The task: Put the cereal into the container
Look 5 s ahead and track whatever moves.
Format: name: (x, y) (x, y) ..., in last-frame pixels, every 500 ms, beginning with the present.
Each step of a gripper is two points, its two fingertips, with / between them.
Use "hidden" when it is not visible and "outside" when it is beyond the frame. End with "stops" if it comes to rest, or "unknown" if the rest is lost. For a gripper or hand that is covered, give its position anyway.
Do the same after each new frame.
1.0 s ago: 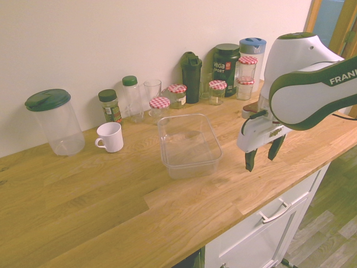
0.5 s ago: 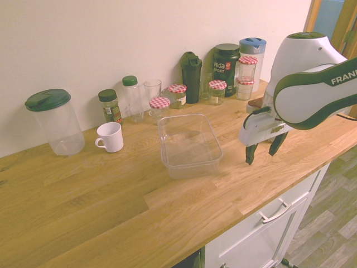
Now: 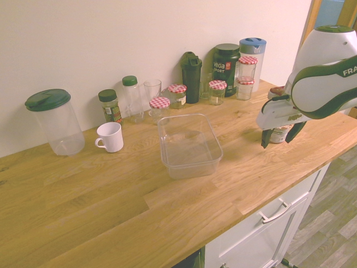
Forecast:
small printed cereal cup: (278, 130) (278, 130) (278, 130) (278, 129) (276, 125) (271, 124) (270, 123) (268, 114) (262, 102) (225, 106) (193, 116)
robot gripper: (264, 148)/(287, 142) (274, 141)/(298, 138) (274, 139)/(297, 136) (268, 137)/(290, 133) (265, 131)/(287, 126) (261, 129)/(282, 124) (261, 128)/(279, 123) (260, 120)/(278, 115) (254, 111)/(272, 104) (220, 118)/(234, 108) (189, 127)/(200, 116)

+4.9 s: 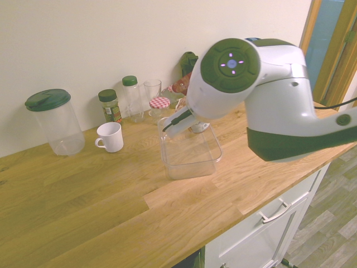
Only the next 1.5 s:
small printed cereal cup: (194, 114) (190, 123) (188, 128) (190, 132)
robot gripper: (190, 126)/(201, 115) (185, 134)/(198, 122) (184, 140)/(197, 128) (186, 143)/(197, 131)

